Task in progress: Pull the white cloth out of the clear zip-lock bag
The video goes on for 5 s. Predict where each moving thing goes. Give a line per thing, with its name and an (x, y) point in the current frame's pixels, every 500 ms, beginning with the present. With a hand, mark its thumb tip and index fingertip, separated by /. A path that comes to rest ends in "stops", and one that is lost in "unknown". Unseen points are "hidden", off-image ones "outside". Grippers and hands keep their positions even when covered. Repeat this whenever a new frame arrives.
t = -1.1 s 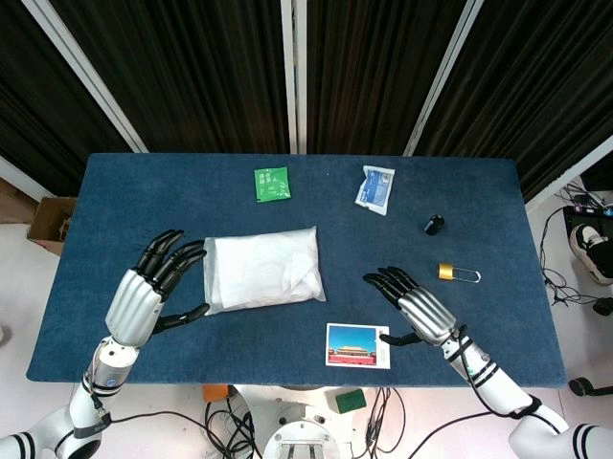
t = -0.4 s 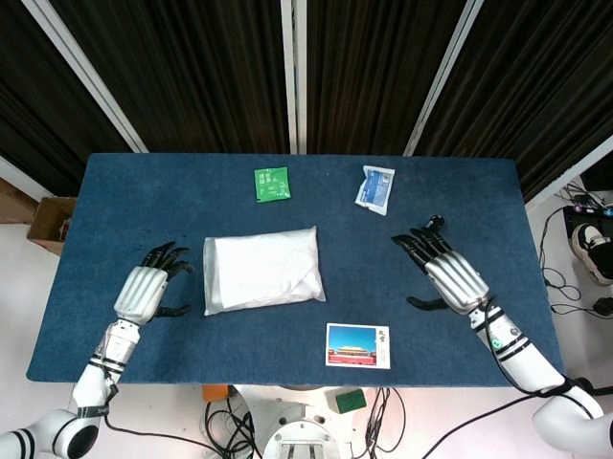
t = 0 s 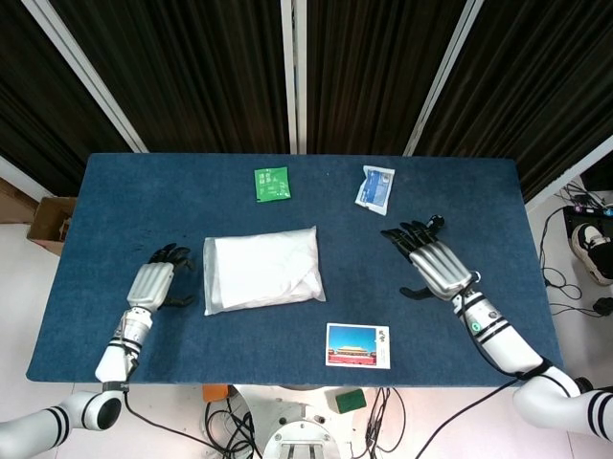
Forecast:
white folded cloth: (267, 269) (267, 269) (268, 269) (271, 269) (278, 268) (280, 268) (283, 270) (282, 274) (281, 274) stops
clear zip-lock bag: (262, 270) (262, 270) (263, 270) (267, 269) (274, 269) (277, 269) (279, 270) (279, 274) stops
left robot hand: (192, 299)/(193, 266) (201, 297)/(202, 266) (207, 298)/(206, 265) (214, 300)/(215, 263) (222, 301)/(222, 262) (224, 300)/(224, 261) (228, 301)/(228, 261) (229, 302)/(230, 263) (230, 300)/(231, 265) (225, 302)/(226, 267) (225, 303)/(227, 269)
right robot hand: (400, 290)/(381, 231) (391, 279)/(372, 223) (392, 279)/(374, 223) (386, 284)/(368, 229) (383, 283)/(366, 230) (372, 286)/(356, 236) (344, 293)/(330, 251) (330, 304)/(312, 260) (330, 306)/(311, 261) (354, 296)/(332, 244) (351, 264)/(334, 227)

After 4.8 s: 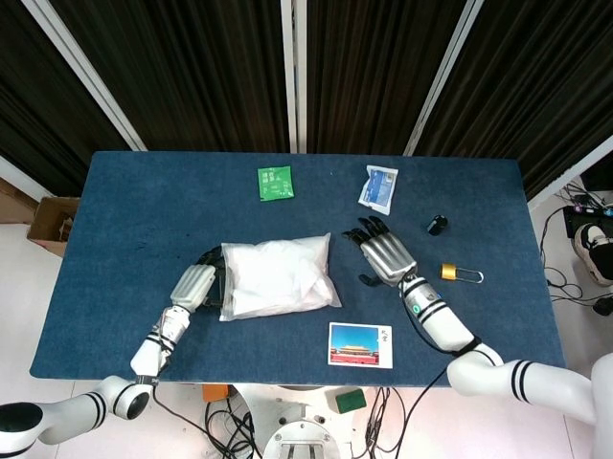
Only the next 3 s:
white folded cloth: (281, 277) (277, 278) (277, 278) (275, 278) (272, 273) (264, 271) (258, 273)
clear zip-lock bag: (278, 277) (275, 278) (275, 278) (279, 278) (307, 271) (350, 266) (380, 264)
left robot hand: (226, 303)/(228, 269) (223, 303)/(225, 271) (223, 303)/(225, 271) (222, 304)/(224, 273) (221, 301)/(221, 277) (208, 296)/(209, 275) (197, 295)/(198, 275)
right robot hand: (359, 276)/(343, 233) (338, 246)/(322, 218) (322, 245)/(310, 224) (330, 242)/(322, 225) (363, 238)/(357, 219) (410, 237)/(406, 218) (442, 239)/(438, 221)

